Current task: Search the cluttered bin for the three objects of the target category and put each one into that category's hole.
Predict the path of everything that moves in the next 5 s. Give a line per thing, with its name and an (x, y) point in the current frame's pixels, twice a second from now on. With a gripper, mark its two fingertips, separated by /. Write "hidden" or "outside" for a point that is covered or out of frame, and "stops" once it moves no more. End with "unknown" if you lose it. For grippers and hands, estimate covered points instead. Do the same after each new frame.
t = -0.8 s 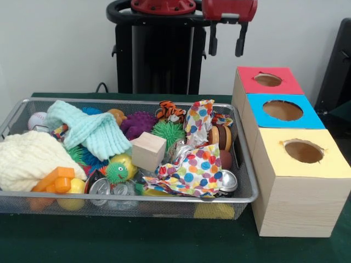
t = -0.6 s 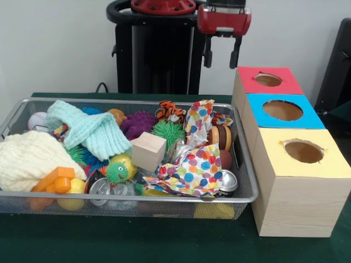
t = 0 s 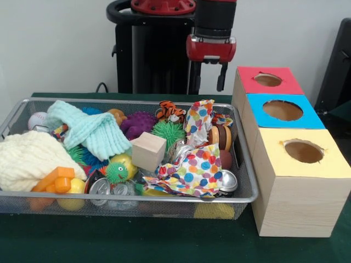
gripper: (215, 90)/(198, 90) (211, 102)/(195, 102) (211, 102)/(195, 102) (211, 101)/(195, 101) (203, 94)/(187, 94) (204, 92)/(187, 91) (217, 96)/(200, 96) (221, 102)/(205, 102) (223, 103)/(206, 103) (217, 102)/(200, 100) (206, 105)/(189, 102)

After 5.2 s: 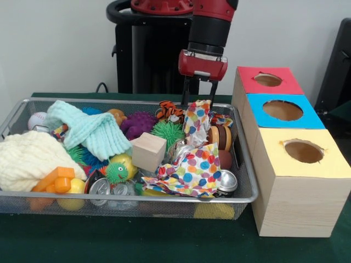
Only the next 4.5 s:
crumpled polka-dot paper: (201, 121) (201, 121) (202, 122) (203, 123) (202, 123) (204, 124) (212, 88) (237, 53) (275, 45) (291, 63)
gripper: (203, 107)/(186, 104) (200, 112)/(183, 109) (199, 116)/(183, 114) (201, 120)/(185, 117) (194, 119)/(194, 119) (197, 118)/(197, 118) (204, 93)/(204, 93) (228, 61)/(228, 61) (263, 51)/(263, 51) (280, 68)/(280, 68)

